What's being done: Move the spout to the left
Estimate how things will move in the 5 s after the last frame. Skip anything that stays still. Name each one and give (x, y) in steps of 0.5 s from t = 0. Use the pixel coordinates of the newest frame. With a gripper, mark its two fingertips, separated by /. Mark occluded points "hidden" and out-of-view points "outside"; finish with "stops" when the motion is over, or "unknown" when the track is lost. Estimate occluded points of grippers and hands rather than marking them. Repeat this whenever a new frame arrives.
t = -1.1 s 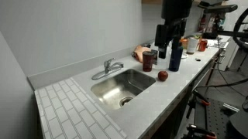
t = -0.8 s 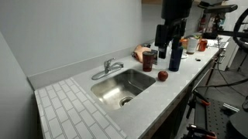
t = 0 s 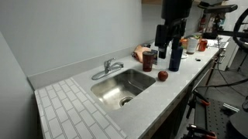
chrome faucet spout: (116, 66) (116, 66) (116, 66) (116, 66) (116, 66) (116, 66) (116, 66) (115, 66) (111, 66) (104, 67) (98, 67)
gripper: (174, 49)/(162, 57) (171, 46)/(160, 54) (160, 34)/(147, 41) (148, 39)/(134, 44) (132, 50)/(119, 54) (130, 51)/(117, 56) (129, 57)/(117, 62) (119, 64)/(107, 68) (117, 65)/(105, 70) (108, 67)/(95, 72) (99, 68)/(85, 72)

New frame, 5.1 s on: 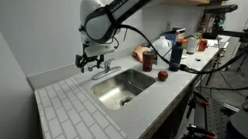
chrome faucet spout: (97, 68) (94, 66) (92, 65) stops
gripper: (97, 68)/(83, 72) (91, 68)/(77, 71) (87, 66)/(73, 70) (85, 65)/(71, 69) (90, 62)/(76, 66) (98, 51)/(83, 55) (112, 43)/(98, 47) (120, 42)/(106, 46) stops

